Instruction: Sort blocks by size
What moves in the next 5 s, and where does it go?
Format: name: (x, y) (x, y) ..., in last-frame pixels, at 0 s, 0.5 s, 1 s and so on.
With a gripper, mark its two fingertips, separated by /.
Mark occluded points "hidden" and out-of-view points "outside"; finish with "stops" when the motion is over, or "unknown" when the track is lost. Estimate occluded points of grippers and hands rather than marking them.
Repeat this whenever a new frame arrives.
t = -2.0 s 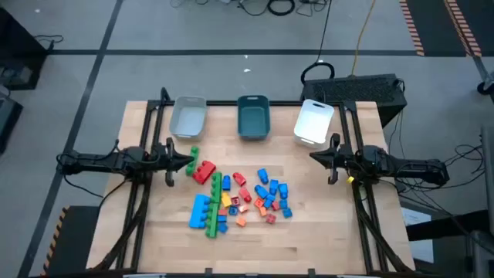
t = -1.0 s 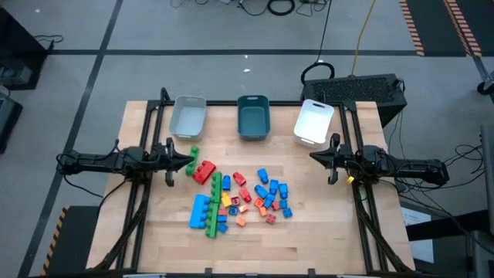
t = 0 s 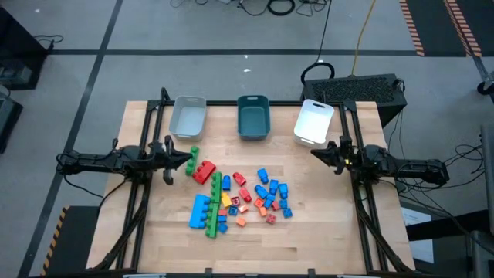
robot's left gripper: (193, 155)/(193, 156) (180, 139)/(180, 140) (169, 128)/(169, 128) (192, 146)/(192, 147) (204, 156)/(207, 162) (191, 148)/(197, 153) (191, 152)/(197, 157) (195, 149)/(201, 152) (193, 152)/(199, 156) (186, 154)/(199, 160) (191, 157)/(200, 162)
robot's right gripper: (312, 149)/(312, 149) (314, 145)/(314, 145) (331, 133)/(331, 133) (348, 125)/(349, 118) (338, 133)/(340, 125) (332, 137)/(334, 128) stops

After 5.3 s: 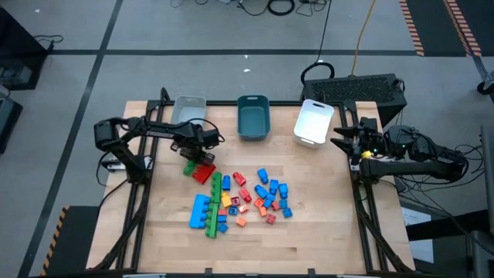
long green block: (191, 161) (201, 150) (198, 120) (191, 109) (194, 115) (197, 119) stops
robot's left gripper: (191, 159)/(196, 161) (204, 152)/(209, 155) (194, 106)/(200, 108) (187, 108)/(193, 110) (183, 108)/(196, 112) (201, 129)/(211, 136) (204, 153)/(216, 160) (197, 167)/(207, 174) (198, 173)/(208, 179) (201, 175)/(210, 182) (201, 175)/(209, 180)

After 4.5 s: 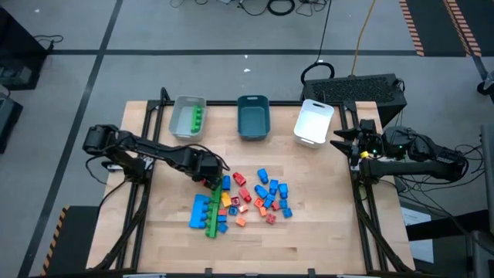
large red block: (208, 175) (208, 175) (208, 175) (208, 175) (207, 174) hidden hidden hidden hidden (184, 124) (185, 124)
robot's left gripper: (201, 175)/(210, 182) (201, 175)/(209, 180) (204, 174)/(208, 177) (206, 176)/(210, 180) (200, 171)/(211, 180) (203, 171)/(213, 183) (203, 169)/(213, 178) (191, 124)/(204, 131) (176, 109)/(189, 112) (177, 112)/(191, 118) (193, 138)/(206, 147)

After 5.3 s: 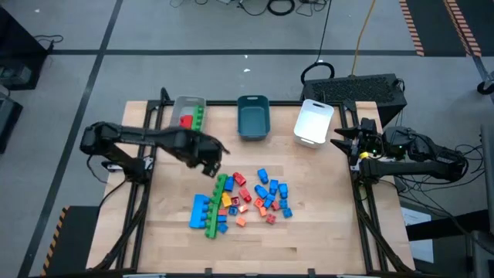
long green block: (218, 188) (218, 188) (218, 189) (220, 187) (209, 163) (199, 140) (188, 116) stops
rounded red block: (239, 179) (239, 179) hidden (249, 179) stops
robot's left gripper: (195, 162)/(210, 170) (211, 180)/(225, 188) (214, 185)/(228, 193) (217, 183)/(224, 187) (202, 145)/(210, 148) (182, 109)/(190, 110) (183, 115)/(193, 116) (196, 129)/(207, 136) (193, 173)/(208, 176) (189, 199)/(204, 198) (188, 207)/(203, 206)

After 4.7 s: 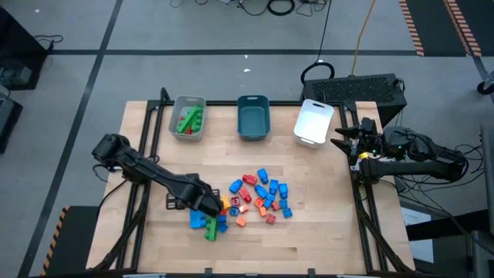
large blue block: (198, 212) (196, 212) (200, 206) (202, 183) (197, 134) (186, 114) hidden hidden hidden hidden (184, 113)
robot's left gripper: (189, 203)/(204, 202) (190, 210)/(204, 208) (192, 211)/(205, 209) (200, 181)/(213, 179) (193, 130)/(205, 127) (181, 108)/(193, 109) (177, 107)/(190, 109) (196, 126)/(208, 130) (206, 180)/(217, 190) (205, 211)/(221, 214) (206, 225)/(221, 229)

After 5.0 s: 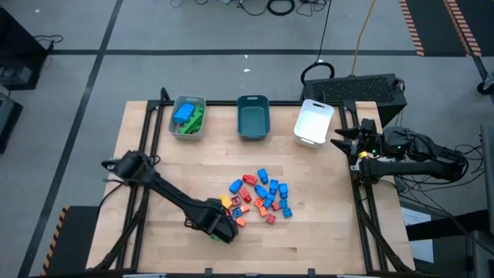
long green block: (217, 222) (216, 222) (213, 175) (205, 133) (196, 113) stops
rounded blue block: (235, 186) (235, 186) (237, 178) (238, 174) (238, 174) (238, 174) (238, 174) hidden hidden hidden hidden
yellow block: (225, 201) (225, 200) (228, 189) (230, 182) stops
small red block: (228, 213) hidden hidden (233, 205) stops
robot's left gripper: (206, 225)/(221, 229) (213, 224)/(221, 226) (214, 192)/(223, 194) (199, 126)/(207, 127) (186, 104)/(195, 104) (196, 115)/(208, 115) (232, 149)/(241, 158) (235, 163)/(241, 174) (235, 163)/(238, 175) (236, 159)/(238, 163) (238, 158)/(238, 158)

